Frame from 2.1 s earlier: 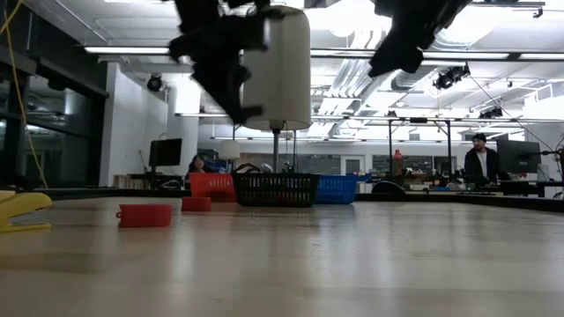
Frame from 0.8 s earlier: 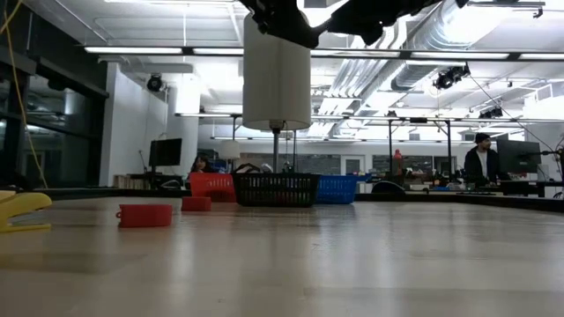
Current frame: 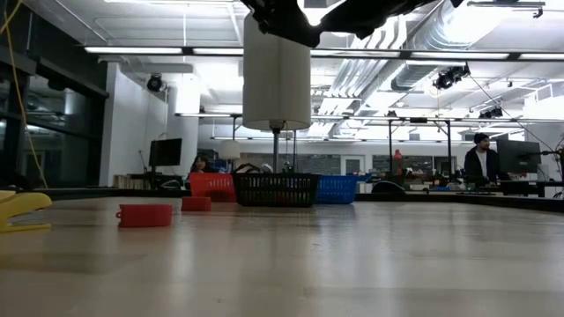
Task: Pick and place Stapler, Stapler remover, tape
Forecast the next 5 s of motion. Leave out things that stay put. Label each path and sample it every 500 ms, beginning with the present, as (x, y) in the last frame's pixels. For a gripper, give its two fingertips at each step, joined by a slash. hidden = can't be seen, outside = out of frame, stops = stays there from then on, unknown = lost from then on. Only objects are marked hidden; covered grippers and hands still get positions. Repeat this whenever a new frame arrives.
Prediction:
black staple remover: (309, 36) (310, 37) (317, 45) (332, 74) (341, 111) (340, 142) (336, 163) hidden hidden hidden hidden
robot's left gripper: (311, 44)/(314, 42) (311, 45)/(313, 43) (307, 48)/(310, 46) (258, 56)/(258, 57) (216, 86)/(219, 84) (195, 118)/(199, 117) (196, 125)/(200, 124) (202, 124)/(208, 122) (202, 126)/(207, 121) (198, 140)/(200, 134) (189, 168)/(183, 159)
robot's right gripper: (319, 22)/(317, 25) (319, 23)/(318, 27) (320, 26)/(319, 30) (338, 67)/(338, 70) (345, 100)/(347, 102) (341, 136)/(345, 137) (335, 159)/(340, 161) (331, 171)/(337, 175) (330, 165)/(340, 171) (345, 136)/(354, 142) (360, 112)/(367, 119)

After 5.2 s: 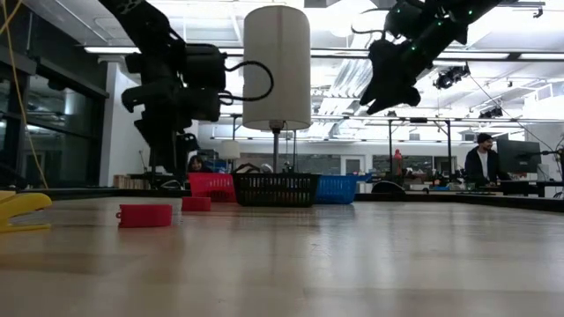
small red stapler: (196, 204) (196, 204) (196, 204) (197, 204) (203, 195) (232, 180) (260, 169) (257, 179) hidden hidden hidden
robot's left gripper: (182, 180)/(172, 171) (192, 200)/(180, 201) (197, 208)/(186, 208) (201, 207)/(193, 208) (199, 205)/(198, 205) (263, 149)/(264, 150) (259, 174)/(260, 176) (261, 177)/(262, 181) (262, 174)/(262, 180) (255, 159)/(255, 164) (219, 137)/(219, 136)
robot's right gripper: (361, 106)/(367, 114) (361, 103)/(366, 111) (365, 104)/(368, 113) (365, 106)/(369, 114) (380, 103)/(383, 111) (387, 84)/(391, 91) stops

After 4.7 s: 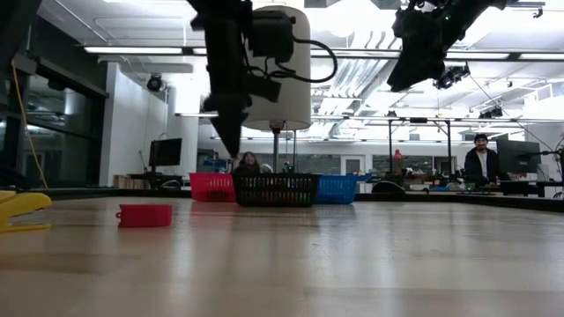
small red stapler with loop: (144, 216) (144, 216) (144, 216) (144, 216) (144, 216) (144, 216) (144, 216) (146, 215) (143, 212) (168, 173) (230, 154)
robot's left gripper: (235, 153)/(234, 156) (202, 133)/(204, 130) (185, 126)/(194, 112) (171, 128)/(185, 118) (143, 169)/(150, 172) (119, 208)/(125, 217) (133, 215)/(141, 222) (142, 217)/(144, 219) (137, 212)/(139, 213) (166, 176)/(169, 175) (226, 158)/(230, 158)

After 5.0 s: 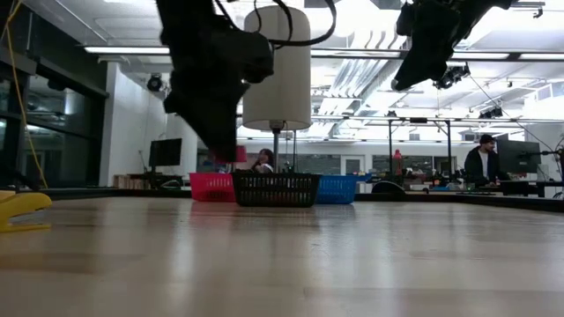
small red stapler with loop: (230, 154) (265, 152) (265, 154) (262, 167) (259, 179) hidden hidden hidden hidden hidden hidden
robot's left gripper: (226, 158)/(230, 158) (263, 149)/(268, 148) (263, 149)/(268, 148) (258, 159)/(264, 158) (252, 175)/(258, 175) (248, 178)/(255, 178) (245, 178)/(257, 178) (239, 170)/(261, 170) (197, 133)/(216, 134) (154, 114)/(165, 116) (66, 137)/(74, 140)

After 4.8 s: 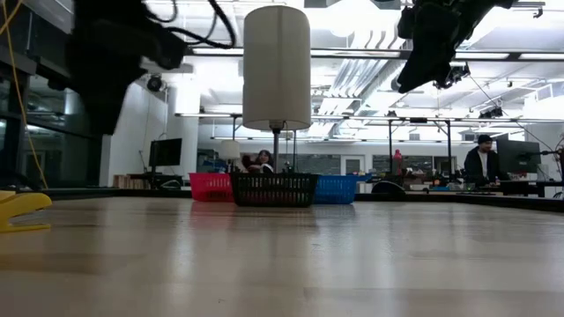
yellow tape roll: (4, 199) (4, 199) (4, 199) (4, 199) (11, 194) (44, 175) (105, 157) (167, 139) (196, 139) (209, 154) (215, 165)
robot's left gripper: (104, 129)/(111, 132) outside/(13, 145) outside outside outside (41, 174)/(47, 172) (114, 146)/(119, 144) (171, 143)/(175, 142) (186, 146)/(189, 144) (203, 157)/(206, 157) (209, 170)/(211, 171)

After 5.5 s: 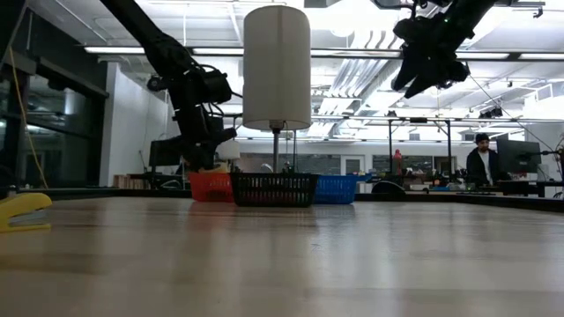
robot's left gripper: (205, 175)/(210, 175) (203, 176)/(215, 175) (201, 171)/(215, 170) (192, 149)/(206, 147) (177, 125)/(189, 121) (163, 120)/(177, 115) (130, 126)/(147, 122) (75, 125)/(99, 118) (34, 134)/(64, 123) (9, 187)/(43, 174) outside/(20, 213)

